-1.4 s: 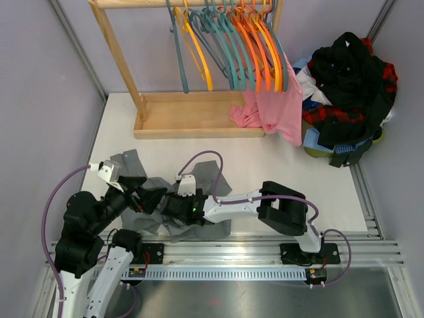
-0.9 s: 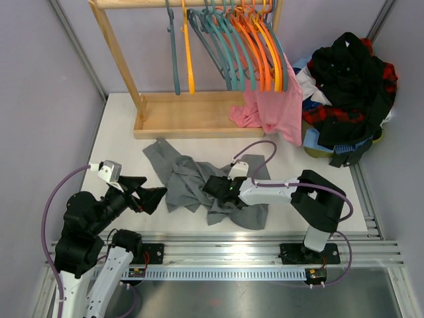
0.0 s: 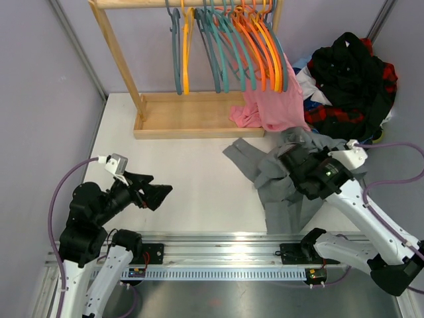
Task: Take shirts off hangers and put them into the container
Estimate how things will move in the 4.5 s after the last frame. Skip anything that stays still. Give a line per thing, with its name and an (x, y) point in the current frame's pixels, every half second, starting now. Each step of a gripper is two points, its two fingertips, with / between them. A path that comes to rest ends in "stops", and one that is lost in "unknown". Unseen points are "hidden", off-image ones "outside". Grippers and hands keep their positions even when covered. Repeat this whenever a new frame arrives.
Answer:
grey shirt: (296, 176) (353, 116) (346, 80) (352, 74) (356, 85) (344, 99) (344, 98) (344, 97) (347, 95) (348, 94)
robot's left gripper: (153, 177)/(171, 185) (157, 175)/(174, 185) (157, 175)/(174, 185) (158, 174)/(175, 183) (164, 172)/(179, 180) (167, 173)/(181, 183) (164, 174)/(178, 184) (151, 166)/(169, 178) (135, 168)/(156, 180) (131, 168)/(152, 180)
robot's right gripper: (325, 156)/(325, 157) (382, 53)/(382, 54) outside outside (343, 49)/(343, 49) (328, 76)/(328, 76) (324, 70)/(342, 83) (293, 63)/(319, 66) (232, 155)/(249, 142) (228, 167)/(243, 152)

